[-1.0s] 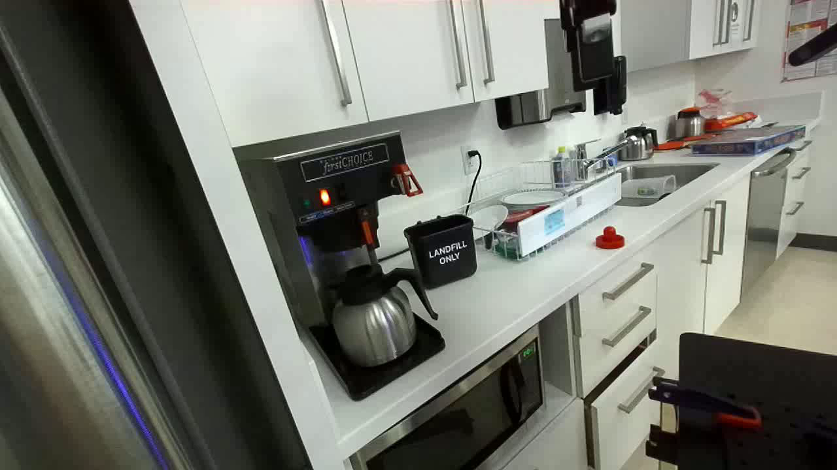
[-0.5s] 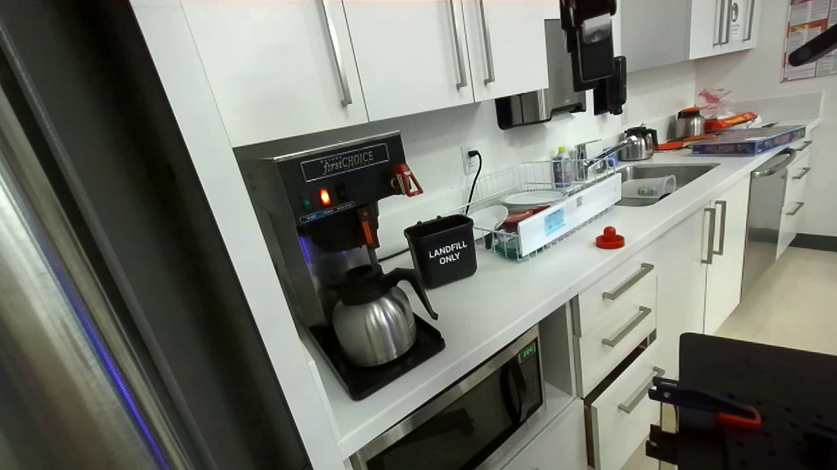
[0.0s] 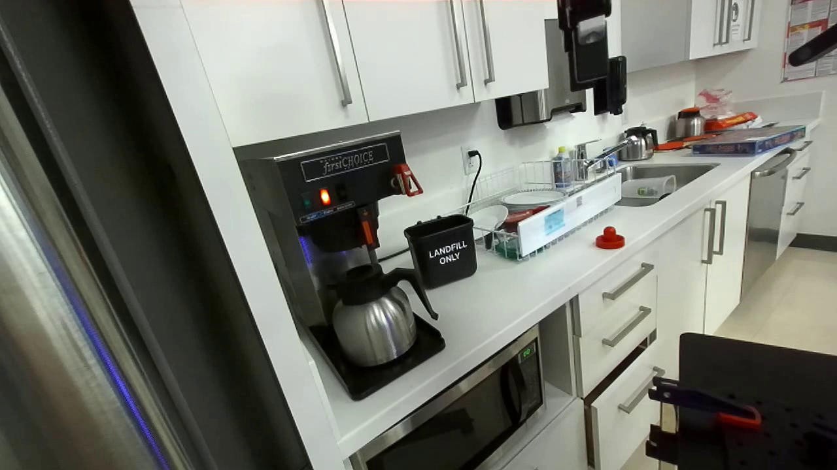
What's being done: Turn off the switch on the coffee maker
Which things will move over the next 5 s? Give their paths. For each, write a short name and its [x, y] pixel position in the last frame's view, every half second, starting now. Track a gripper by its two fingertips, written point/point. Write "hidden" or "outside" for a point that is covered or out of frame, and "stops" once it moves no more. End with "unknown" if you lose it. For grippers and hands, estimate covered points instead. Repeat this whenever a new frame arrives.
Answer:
gripper: [577, 91]/[587, 81] [497, 115]/[478, 131] [436, 159]/[417, 172] [418, 178]/[414, 180] [404, 177]/[404, 177] [378, 178]/[377, 179] [366, 191]/[365, 191] [349, 194]/[348, 195] [339, 196]/[338, 196] [329, 200]/[329, 200] [326, 203]/[325, 204]

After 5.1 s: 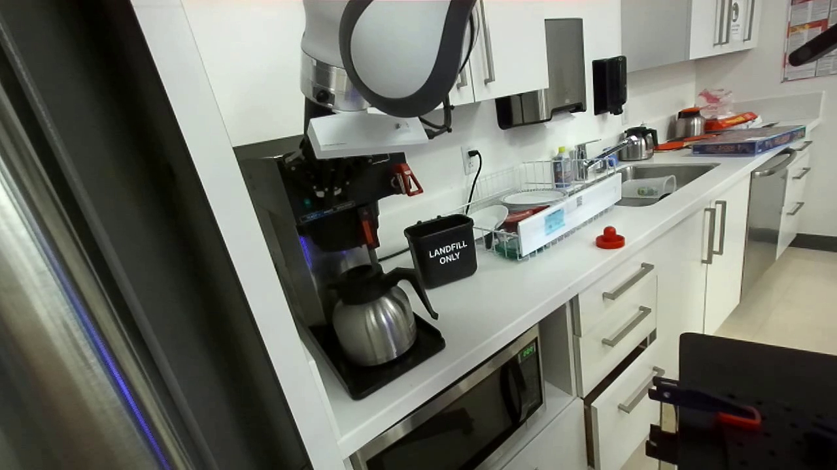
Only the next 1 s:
gripper: [326, 204]/[325, 204] [315, 206]/[314, 206] [356, 164]/[355, 164]

